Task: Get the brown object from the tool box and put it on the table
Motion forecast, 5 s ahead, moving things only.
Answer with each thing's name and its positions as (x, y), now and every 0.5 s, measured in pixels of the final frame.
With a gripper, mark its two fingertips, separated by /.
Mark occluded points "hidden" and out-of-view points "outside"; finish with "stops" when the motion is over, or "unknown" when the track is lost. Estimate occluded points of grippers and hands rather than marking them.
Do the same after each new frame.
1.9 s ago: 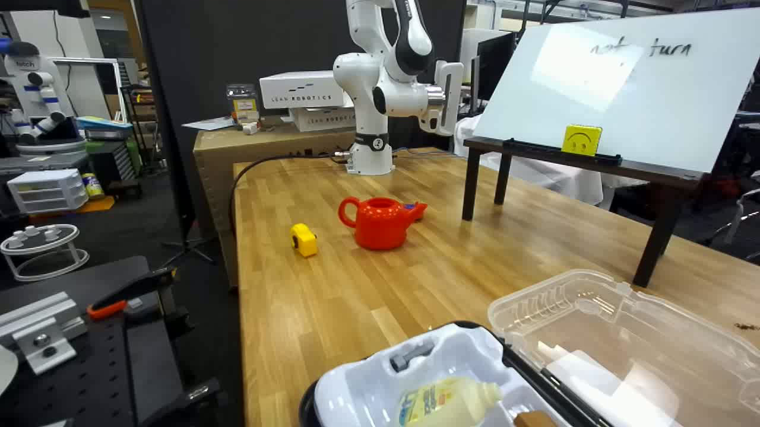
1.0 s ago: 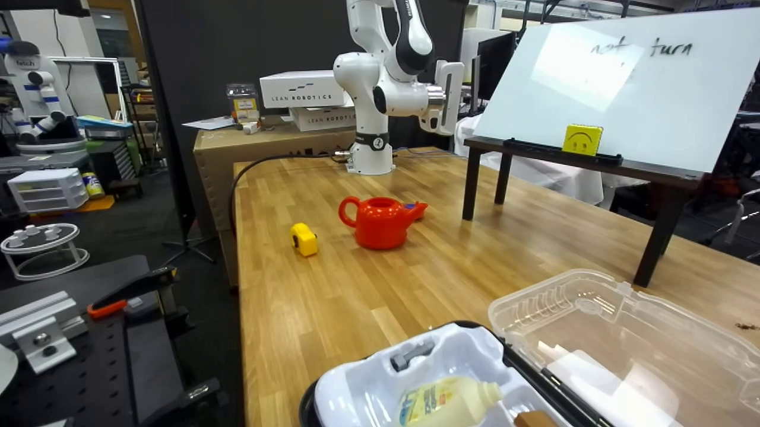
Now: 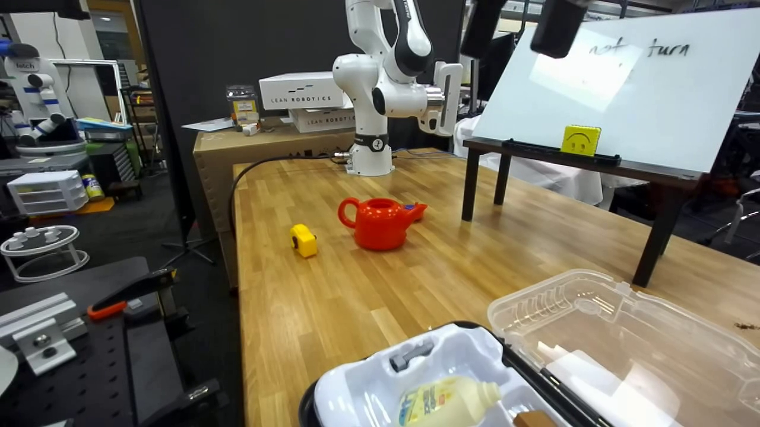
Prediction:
black robot gripper: (473, 55)/(547, 53) (496, 103)/(562, 120) (497, 123)/(546, 153) (509, 142)/(539, 184) (536, 169)/(547, 225) (562, 195)/(559, 260) (651, 286)/(619, 378) (754, 369)/(720, 426) (754, 369)/(720, 426) (705, 404)/(665, 426) (668, 415)/(629, 426)

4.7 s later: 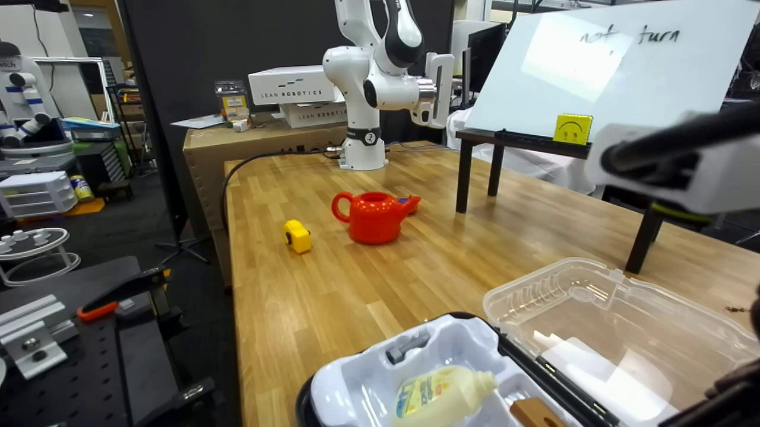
brown wooden block with holes: (543, 420) (543, 419) (543, 419) (543, 419) (543, 419) (543, 419) (542, 419) (535, 420) (518, 422) (522, 423) (578, 378)
tool box with clear lid: (526, 363) (526, 363) (525, 362) (525, 362) (525, 362) (525, 362) (525, 362) (522, 363) (515, 366) (509, 370) (507, 365)
toy mayonnaise bottle: (439, 397) (439, 397) (439, 397) (438, 396) (438, 396) (438, 396) (438, 396) (435, 397) (424, 401) (413, 406) (409, 401)
black robot gripper: (689, 415)/(647, 426) (657, 416)/(620, 426) (625, 416)/(592, 426) (599, 416)/(570, 426) (597, 416)/(568, 426) (595, 416)/(567, 426) (587, 416)/(562, 426) (578, 415)/(556, 426) (572, 416)/(557, 426) (584, 413)/(574, 426) (595, 360)/(584, 372)

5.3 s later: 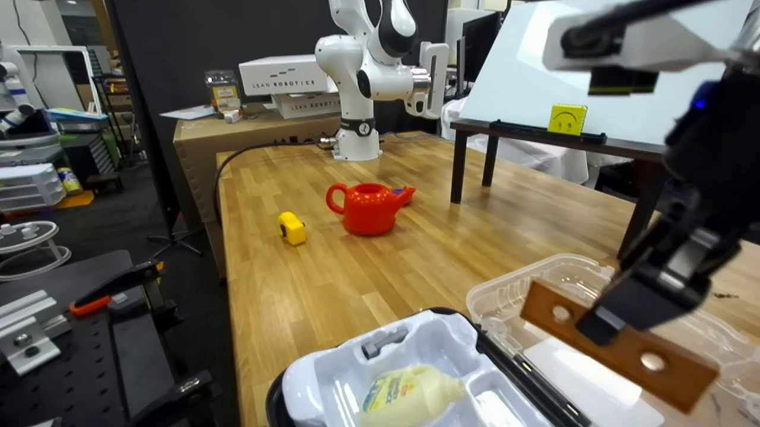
brown wooden block with holes: (617, 345) (503, 246) (403, 206) (364, 199) (354, 200) (332, 172) (336, 176) (347, 189) (357, 205) (379, 212) (382, 217)
toy mayonnaise bottle: (407, 396) (403, 381) stops
black robot gripper: (602, 323)/(591, 334) (498, 234)/(490, 243) (404, 198)/(397, 206) (366, 192)/(359, 200) (358, 194)/(350, 202) (336, 165)/(329, 172) (341, 169)/(334, 176) (353, 182)/(347, 189) (362, 198)/(356, 205) (384, 205)/(378, 212) (388, 210)/(382, 217)

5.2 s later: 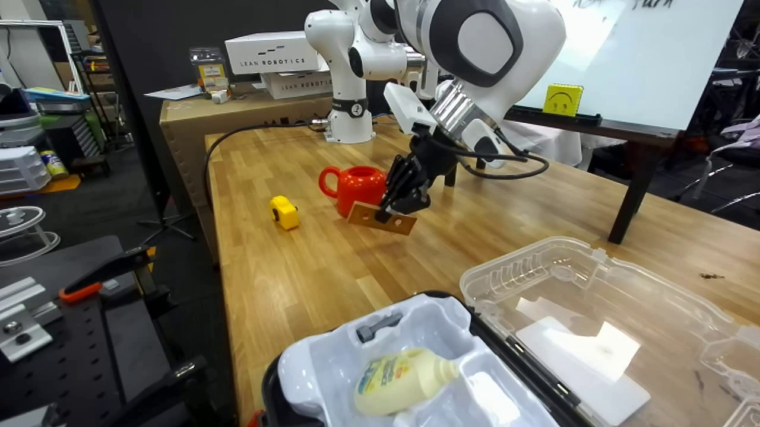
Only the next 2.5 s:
black robot gripper: (387, 211)/(381, 218) (387, 211)/(381, 218) (379, 210)/(382, 222) (383, 207)/(387, 230) (386, 203)/(392, 239) (389, 200)/(395, 246)

